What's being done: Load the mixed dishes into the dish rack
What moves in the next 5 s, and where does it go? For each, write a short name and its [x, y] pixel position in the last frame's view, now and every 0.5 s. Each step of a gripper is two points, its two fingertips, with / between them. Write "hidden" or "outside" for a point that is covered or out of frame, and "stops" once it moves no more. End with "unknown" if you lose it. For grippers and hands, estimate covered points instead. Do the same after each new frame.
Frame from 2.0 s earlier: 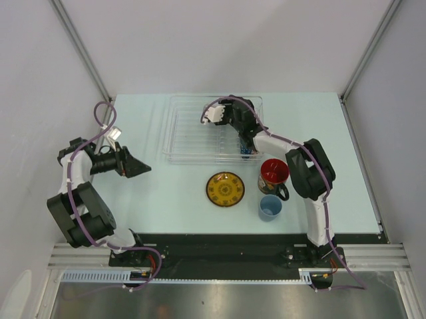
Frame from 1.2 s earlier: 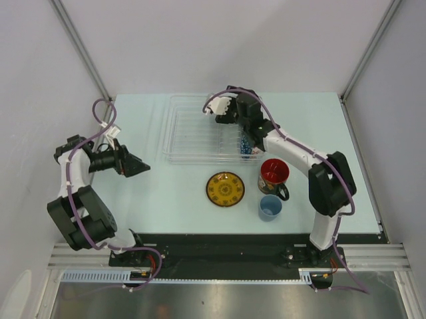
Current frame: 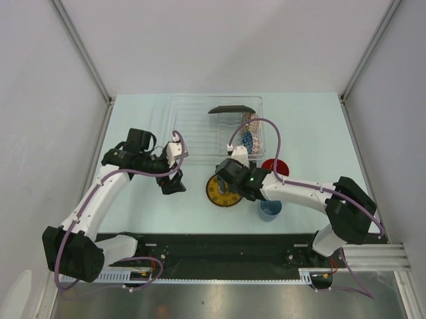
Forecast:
yellow patterned plate: [225, 189] [225, 189] [222, 189] [216, 189] [212, 188] [210, 187] [209, 188] [211, 188] [214, 184] [231, 141] hidden
robot's left gripper: [180, 169]/[186, 189] [179, 168]/[185, 187] [180, 178]/[184, 197] [190, 186]/[192, 205] [194, 181]/[195, 198] [192, 183]/[193, 198] [192, 183]/[193, 198] [195, 184]/[196, 198] [184, 156]/[189, 170] [161, 131]/[174, 136] [165, 133]/[173, 135]
robot's right gripper: [224, 185]/[246, 182] [229, 182]/[250, 185] [223, 187]/[244, 189] [214, 187]/[232, 189] [211, 185]/[228, 187] [210, 184]/[225, 186] [206, 183]/[220, 185] [205, 187]/[209, 187] [215, 184]/[217, 185] [234, 138]/[236, 137] [235, 126]/[236, 124]

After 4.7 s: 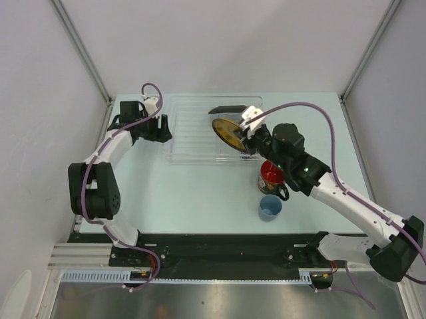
yellow patterned plate: [231, 135] hidden hidden hidden hidden hidden [225, 158] [224, 164] stops
black floral mug with red interior: [274, 177] [274, 177] [274, 177] [275, 180] [276, 182] [277, 183] [278, 184] stops
clear wire dish rack: [214, 130] [215, 130] [216, 134] [215, 139] [214, 142] [214, 143] [214, 146] [213, 148] stops
black plate: [232, 110] [233, 110] [232, 112] [231, 118] [231, 121] [231, 122] [230, 125] [230, 127] stops
blue and red patterned bowl: [251, 143] hidden hidden hidden hidden hidden [250, 161] [250, 163] stops
brown patterned bowl: hidden [252, 122] hidden hidden [250, 134] [250, 135] [250, 138] hidden hidden [249, 142] [249, 142]
robot's left gripper: [158, 133]/[172, 136] [168, 137]/[176, 140] [168, 149]/[175, 152] [166, 157]/[173, 160] [165, 158]/[172, 162] [164, 159]/[171, 163] [163, 161]/[170, 166] [160, 162]/[168, 167] [159, 162]/[167, 168] [159, 162]/[167, 168] [142, 144]/[158, 154]
robot's right gripper: [236, 130]/[238, 128] [233, 127]/[234, 125] [234, 133]/[234, 131] [228, 142]/[228, 140] [227, 147]/[227, 145] [229, 150]/[229, 148] [231, 161]/[234, 140] [237, 152]/[249, 130] [248, 151]/[268, 136] [263, 159]/[286, 155] [255, 180]/[279, 173]

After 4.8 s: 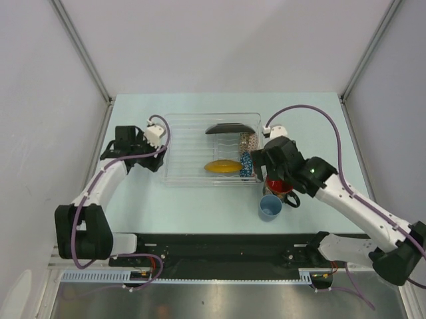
light blue cup: [270, 207] hidden hidden hidden hidden hidden [231, 175] [199, 162] [192, 157] [190, 152] [186, 147]
robot's left gripper: [149, 154]/[162, 163] [141, 143]/[158, 154] [143, 147]/[159, 158] [143, 149]/[159, 159] [143, 149]/[159, 160] [142, 149]/[161, 161] [162, 133]/[172, 140] [180, 146]/[178, 148] [185, 150]/[182, 154] [187, 152]/[184, 157] [188, 154]/[186, 156]
robot's right gripper: [258, 171]/[282, 165] [264, 188]/[287, 184] [256, 197]/[274, 192] [250, 217]/[265, 211] [253, 211]/[267, 207] [259, 214]/[260, 213] [232, 172]/[232, 172] [197, 165]/[197, 164] [191, 157]/[191, 157] [191, 152]/[190, 152] [189, 150]/[189, 149]

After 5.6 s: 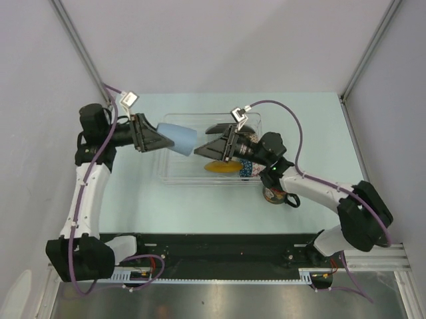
light blue cup: [176, 138] [170, 137] [176, 140] [179, 141] [182, 140] stops
robot's left gripper: [174, 140]/[174, 142] [163, 140]/[175, 144] [168, 139]/[181, 145] [173, 136]/[186, 143] [177, 136]/[190, 143] [177, 138]/[190, 144] [175, 138]/[191, 147] [175, 135]/[192, 145] [171, 127]/[189, 138] [156, 119]/[177, 132] [156, 126]/[177, 138]
robot's right gripper: [195, 150]/[196, 150] [227, 147]/[235, 144] [236, 152]/[248, 150] [237, 156]/[249, 154] [237, 156]/[250, 155] [237, 158]/[250, 157] [238, 159]/[250, 159] [239, 159]/[252, 159] [250, 163]/[271, 166] [264, 179]/[289, 181] [262, 186]/[284, 184]

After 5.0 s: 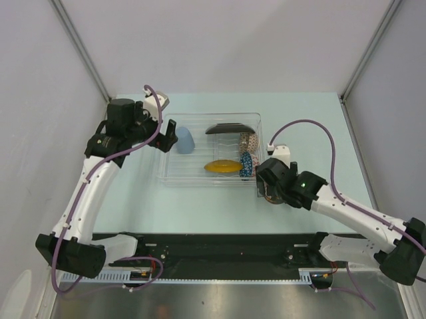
black floral mug with red interior: [280, 186] [280, 188] [281, 191] [269, 181] [247, 164] [220, 138] [206, 116] [205, 112] [193, 112] [183, 106] [181, 105]
robot's left gripper: [156, 126]/[177, 138] [154, 127]/[175, 139] [152, 128]/[173, 139] [153, 130]/[174, 142] [167, 131]/[183, 143] [178, 133]/[184, 148] [174, 136]/[182, 153] [181, 136]/[189, 146] [191, 131]/[197, 138] [192, 132]/[198, 135] [188, 129]/[190, 130]
robot's right gripper: [262, 186]/[284, 184] [263, 192]/[280, 188] [266, 198]/[270, 197] [265, 200]/[268, 199] [245, 181]/[248, 180] [203, 142]/[204, 140] [202, 114]/[202, 113] [204, 109]/[204, 109] [189, 111]/[189, 111] [178, 102]/[178, 102] [176, 103]/[176, 103]

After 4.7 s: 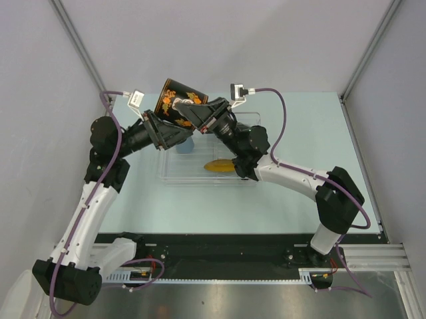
black floral mug with red interior: [181, 106] [181, 105] [177, 103] [166, 101] [167, 112] [176, 129] [181, 137] [185, 146] [188, 152] [189, 154] [192, 157]
robot's left gripper: [189, 129]/[192, 131] [188, 130]/[189, 130] [186, 130]/[187, 130] [174, 124]/[174, 124] [162, 120]/[163, 121] [173, 148]/[175, 149] [175, 155]/[177, 157] [176, 163]/[179, 165] [177, 167]/[180, 169] [176, 167]/[179, 169] [181, 171]/[183, 173]
robot's right gripper: [176, 104]/[176, 103] [177, 104]/[176, 103] [178, 104]/[177, 103] [187, 106]/[179, 100] [211, 108]/[209, 104] [245, 123]/[251, 110] [245, 130]/[256, 123] [245, 131]/[257, 125] stops

